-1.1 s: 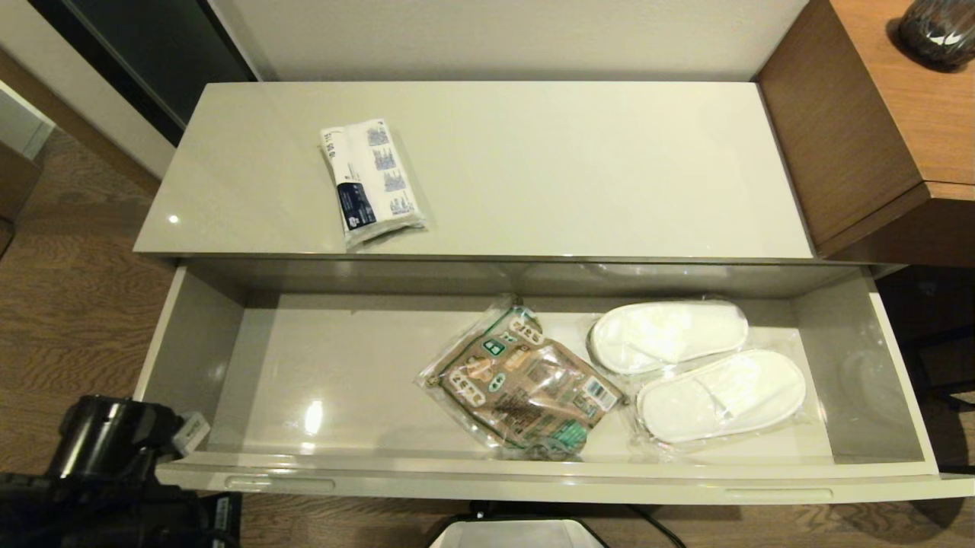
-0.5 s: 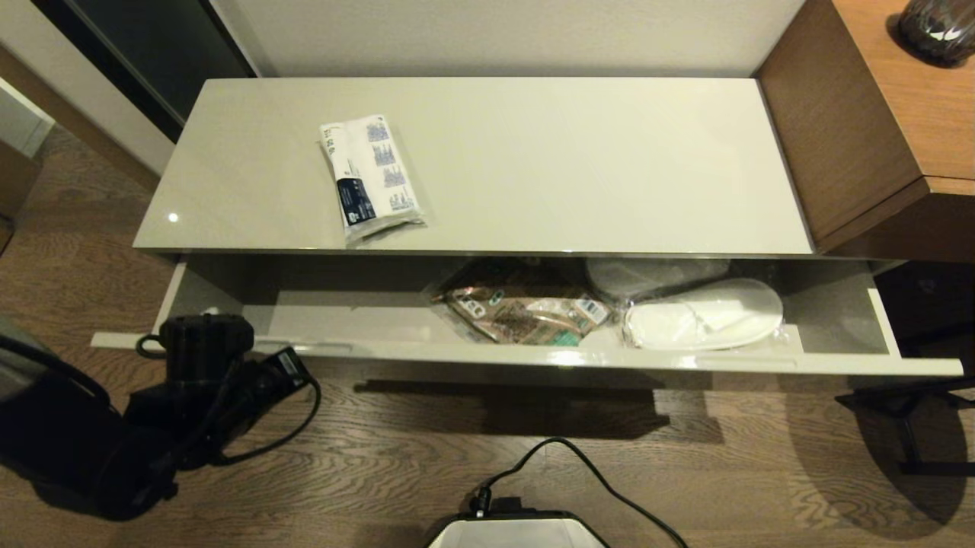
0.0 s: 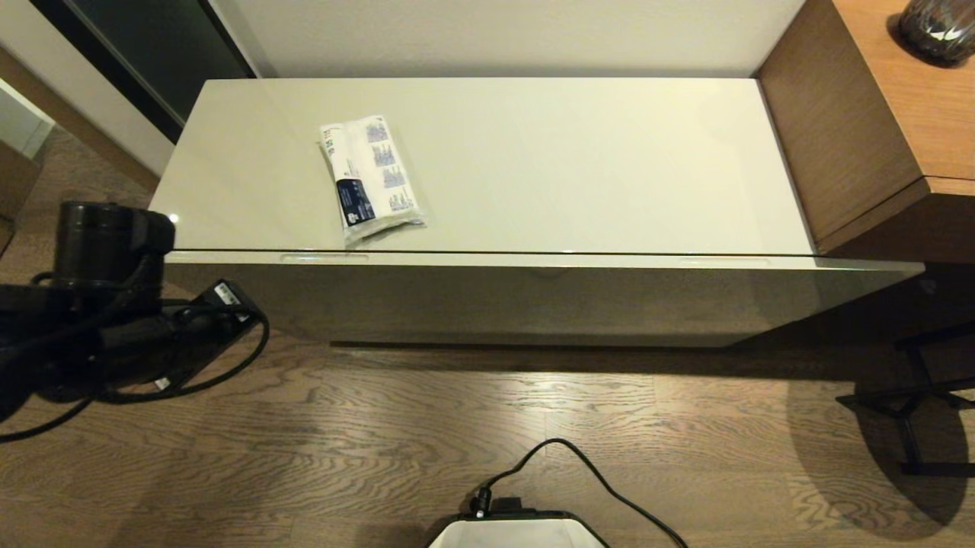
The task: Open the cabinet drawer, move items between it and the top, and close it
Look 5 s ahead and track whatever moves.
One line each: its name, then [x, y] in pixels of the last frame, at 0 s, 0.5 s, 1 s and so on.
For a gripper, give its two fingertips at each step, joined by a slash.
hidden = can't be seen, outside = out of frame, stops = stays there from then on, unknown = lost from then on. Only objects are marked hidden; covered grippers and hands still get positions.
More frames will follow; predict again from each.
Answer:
robot's left gripper: [253, 327]/[255, 325] [91, 450]/[95, 448] outside outside outside outside outside outside outside stops

